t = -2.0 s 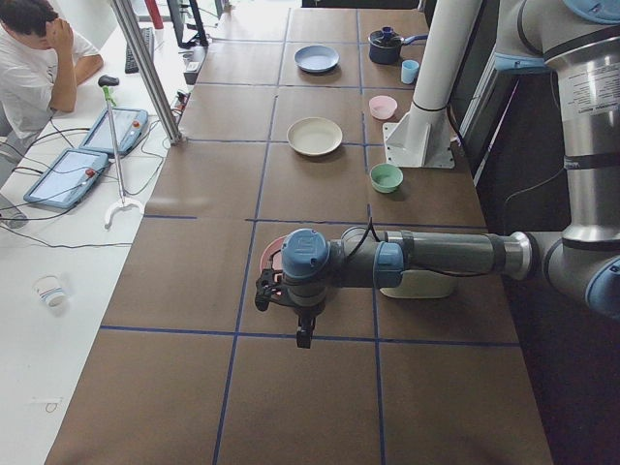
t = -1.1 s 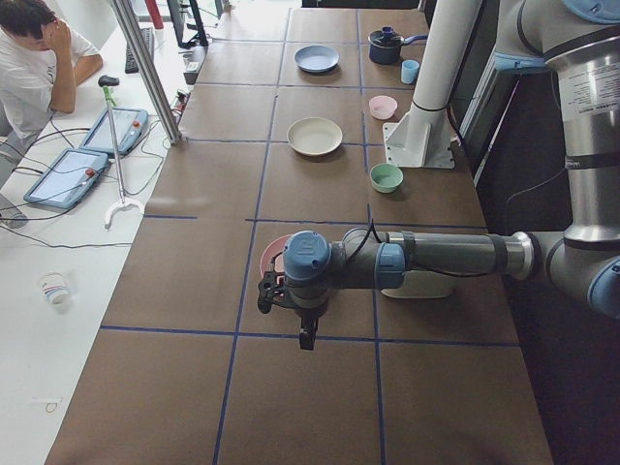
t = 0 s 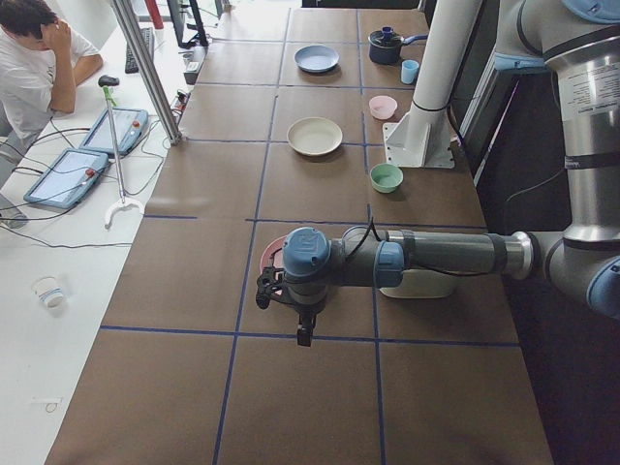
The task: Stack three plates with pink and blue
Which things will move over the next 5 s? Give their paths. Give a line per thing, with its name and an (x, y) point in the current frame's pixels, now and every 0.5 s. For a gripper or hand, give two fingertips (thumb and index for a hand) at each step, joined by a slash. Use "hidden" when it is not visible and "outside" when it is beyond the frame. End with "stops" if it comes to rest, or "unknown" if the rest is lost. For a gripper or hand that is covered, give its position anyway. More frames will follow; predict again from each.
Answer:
pink plate: (296, 265) (296, 265) (296, 265) (296, 265) (291, 242) (285, 216) (295, 175) (313, 127) (314, 129) stops
person's hand: (46, 31)/(48, 23) (46, 30)/(48, 21) (46, 28)/(47, 19) (46, 27)/(47, 17) (42, 26)/(46, 16) (38, 25)/(45, 16) (37, 25)/(44, 16) (37, 25)/(44, 16) (35, 26)/(43, 16) (33, 28)/(43, 16) (29, 29)/(40, 16)
robot's left gripper: (308, 335)/(314, 300) (306, 317)/(308, 286) (295, 315)/(295, 286) (292, 309)/(291, 281) (295, 300)/(294, 287) (284, 267)/(284, 266) (288, 184)/(288, 183) (306, 153)/(306, 152) (316, 149)/(316, 148) (303, 151)/(305, 134) (296, 151)/(299, 129)
robot's right gripper: (317, 7)/(315, 1) (317, 7)/(315, 1) (316, 7)/(314, 1) (316, 7)/(314, 2) (316, 8)/(314, 2) (316, 8)/(314, 2) (314, 8)/(312, 3) (314, 8)/(311, 3) (315, 9)/(312, 4) (315, 15)/(312, 10) (313, 35)/(311, 30)

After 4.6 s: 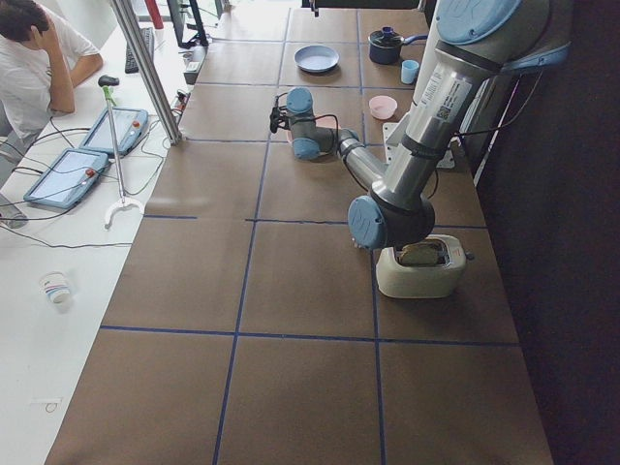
blue plate: (317, 58) (317, 58) (315, 60) (310, 64) (305, 69) (306, 85) (312, 113) (315, 127) stops
person's hand: (32, 28)/(43, 16) (28, 29)/(39, 15) (25, 29)/(36, 14) (24, 27)/(33, 13) (24, 24)/(30, 12) stops
robot's left gripper: (299, 150)/(302, 130) (296, 152)/(299, 129) (297, 151)/(299, 129) (297, 151)/(299, 128) (299, 151)/(301, 129) (298, 151)/(301, 128) (298, 150)/(301, 128) (297, 151)/(300, 128) (297, 152)/(300, 130) (286, 168)/(289, 145) (264, 214)/(273, 192)
robot's right gripper: (315, 20)/(311, 14) (312, 40)/(311, 35) (314, 49)/(314, 44) (314, 51)/(314, 49) (306, 55)/(306, 55) (303, 77)/(303, 77) (312, 106)/(312, 106) (315, 112)/(316, 112) (319, 105)/(322, 103) (302, 66)/(306, 63) (298, 31)/(297, 23)

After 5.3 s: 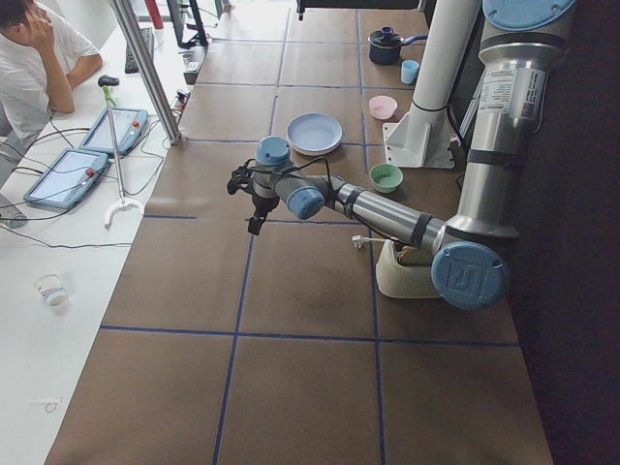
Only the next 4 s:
person's hand: (24, 21)/(28, 10) (24, 21)/(28, 10) (28, 22)/(31, 11) (40, 23)/(40, 13) (52, 30)/(56, 19) (54, 31)/(58, 21) (51, 30)/(55, 21) (32, 31)/(32, 21) (22, 35)/(15, 23)
robot's left gripper: (253, 248)/(268, 227) (271, 290)/(285, 261) (287, 307)/(296, 275) (289, 316)/(296, 284) (286, 316)/(294, 283) (285, 316)/(293, 284) (286, 319)/(293, 287) (281, 313)/(288, 281) (282, 316)/(289, 284)

